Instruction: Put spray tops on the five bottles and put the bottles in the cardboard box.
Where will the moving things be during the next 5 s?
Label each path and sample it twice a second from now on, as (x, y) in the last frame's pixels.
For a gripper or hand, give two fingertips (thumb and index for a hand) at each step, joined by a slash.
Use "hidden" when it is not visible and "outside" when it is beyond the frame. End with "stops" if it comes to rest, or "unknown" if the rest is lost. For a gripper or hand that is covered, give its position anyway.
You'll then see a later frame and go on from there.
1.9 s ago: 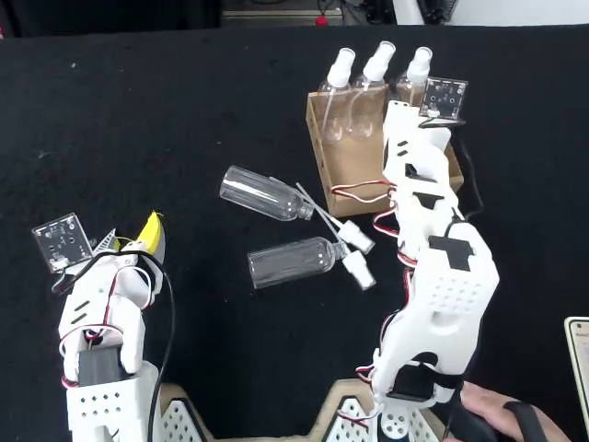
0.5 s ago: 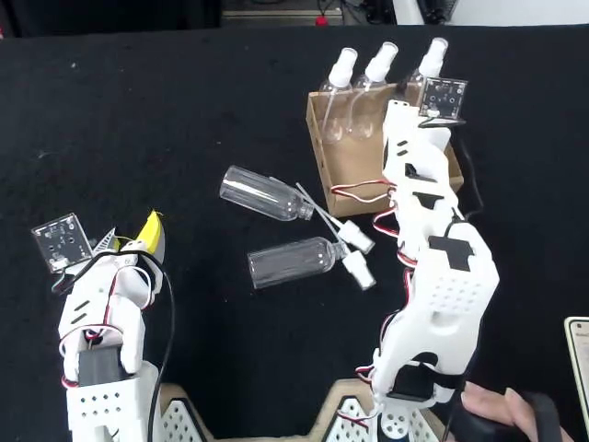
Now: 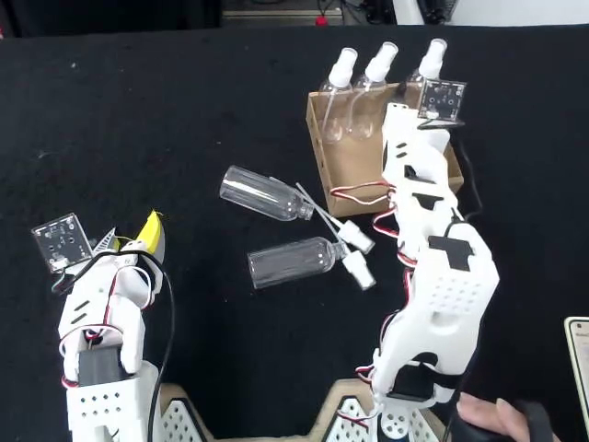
right gripper: (398, 88)/(433, 95) (397, 89)/(439, 98) (396, 93)/(439, 100) (395, 96)/(440, 103) (408, 102)/(453, 110) (421, 118)/(465, 127) (401, 184)/(445, 188) (354, 232)/(398, 226) (328, 252)/(368, 237) (317, 264)/(353, 242) (307, 276)/(337, 246)
human hand: (445, 440)/(458, 403) (450, 440)/(462, 408) (462, 439)/(470, 413) (474, 436)/(478, 417) outside outside outside outside outside outside outside

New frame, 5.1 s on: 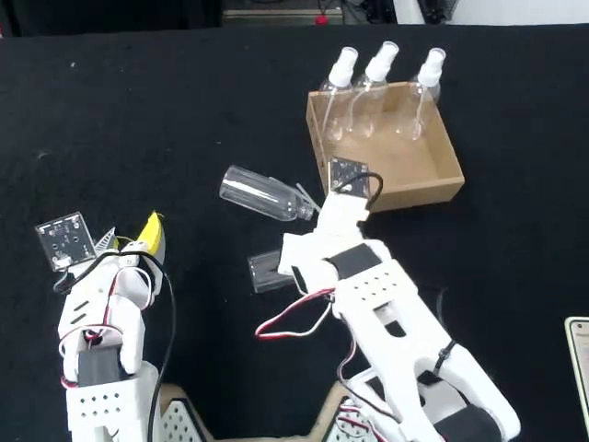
clear uncapped bottle: (295, 263) (282, 264) (269, 265) (267, 266) (267, 266) (271, 266) (271, 265) (291, 271) (353, 279) (423, 287) (493, 295)
right gripper: (305, 278)/(334, 247) (293, 279)/(322, 244) (282, 281)/(309, 242) (274, 283)/(300, 243) (267, 280)/(293, 249) (262, 260)/(293, 268) (256, 261)/(288, 270) (276, 276)/(307, 268) (337, 284)/(368, 272) (408, 290)/(438, 279) (478, 295)/(509, 286)

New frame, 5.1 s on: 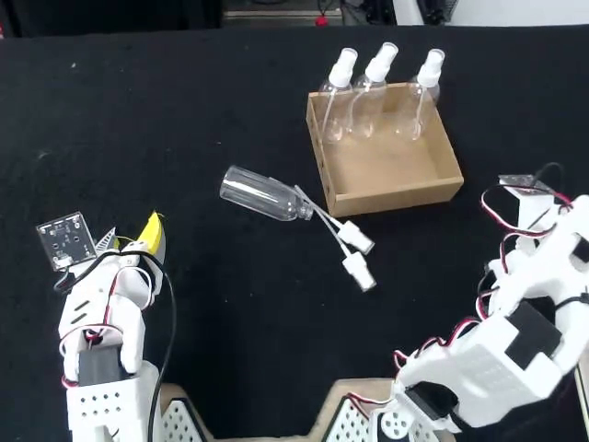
clear uncapped bottle: (507, 296) (505, 296) (504, 296) (503, 295) (503, 288) (501, 278) (502, 275) (506, 267) (515, 268) (513, 279) (512, 285)
right gripper: (492, 296)/(523, 287) (491, 296)/(521, 287) (489, 296)/(519, 287) (488, 295)/(518, 287) (487, 287)/(519, 280) (485, 277)/(517, 272) (486, 275)/(518, 270) (493, 272)/(524, 267) (502, 275)/(534, 274) (498, 285)/(530, 284) (496, 285)/(528, 285)

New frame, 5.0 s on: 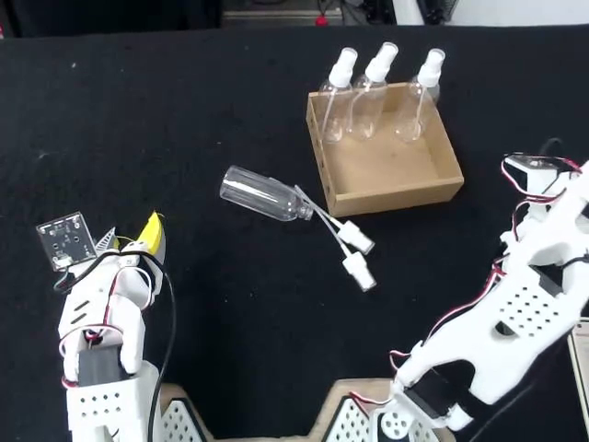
clear uncapped bottle: (512, 285) (511, 284) (511, 283) (511, 287) (512, 295) (515, 298) (520, 304) hidden hidden hidden hidden
right gripper: (496, 285)/(528, 285) (496, 275)/(530, 278) (497, 265)/(532, 271) (497, 271)/(531, 278) (496, 287)/(530, 294) (500, 287)/(533, 296) (507, 292)/(538, 304) (508, 291)/(537, 307) (506, 287)/(535, 304) (503, 265)/(532, 281) (504, 231)/(534, 247)

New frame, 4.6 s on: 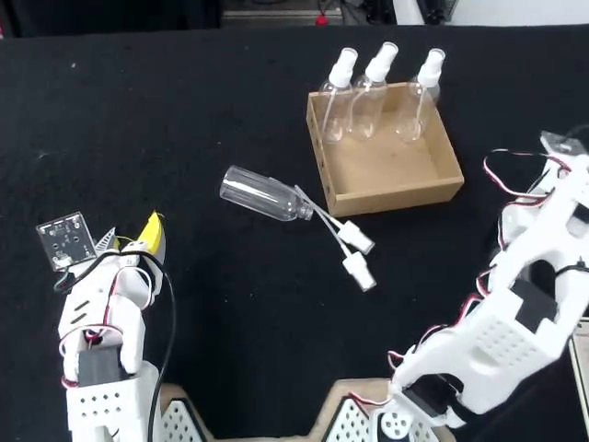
clear uncapped bottle: hidden (517, 222) (517, 225) (517, 228) (515, 230) (506, 245) (509, 258) (510, 259) hidden hidden hidden
right gripper: (502, 260)/(532, 275) (504, 224)/(534, 240) (506, 200)/(537, 219) (504, 204)/(536, 223) (502, 206)/(534, 226) (493, 222)/(529, 242) (496, 230)/(551, 260) (502, 226)/(560, 253) (502, 228)/(561, 254) (502, 231)/(562, 256) (502, 233)/(563, 259)

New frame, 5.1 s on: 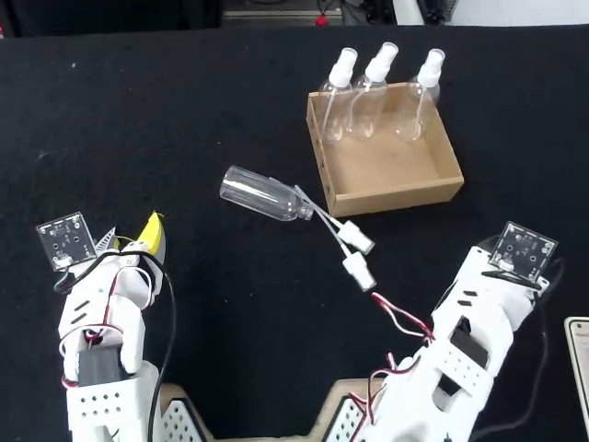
clear uncapped bottle: hidden hidden hidden hidden hidden hidden hidden hidden (504, 254) (479, 237) (423, 234)
left gripper: (115, 227)/(156, 212) (115, 227)/(156, 212) (115, 227)/(156, 212) (115, 227)/(156, 212) (115, 227)/(156, 212) (115, 227)/(156, 212) (115, 227)/(156, 212) (115, 227)/(156, 212) (115, 227)/(156, 212) (156, 236)/(199, 236) (171, 247)/(215, 250)
right gripper: (502, 234)/(563, 260) (499, 237)/(562, 266) (497, 240)/(563, 273) (497, 240)/(549, 267) (497, 239)/(541, 267) (499, 239)/(557, 266) (501, 236)/(559, 262) (496, 239)/(551, 267) (493, 231)/(526, 250) (467, 224)/(499, 237) (402, 219)/(439, 224)

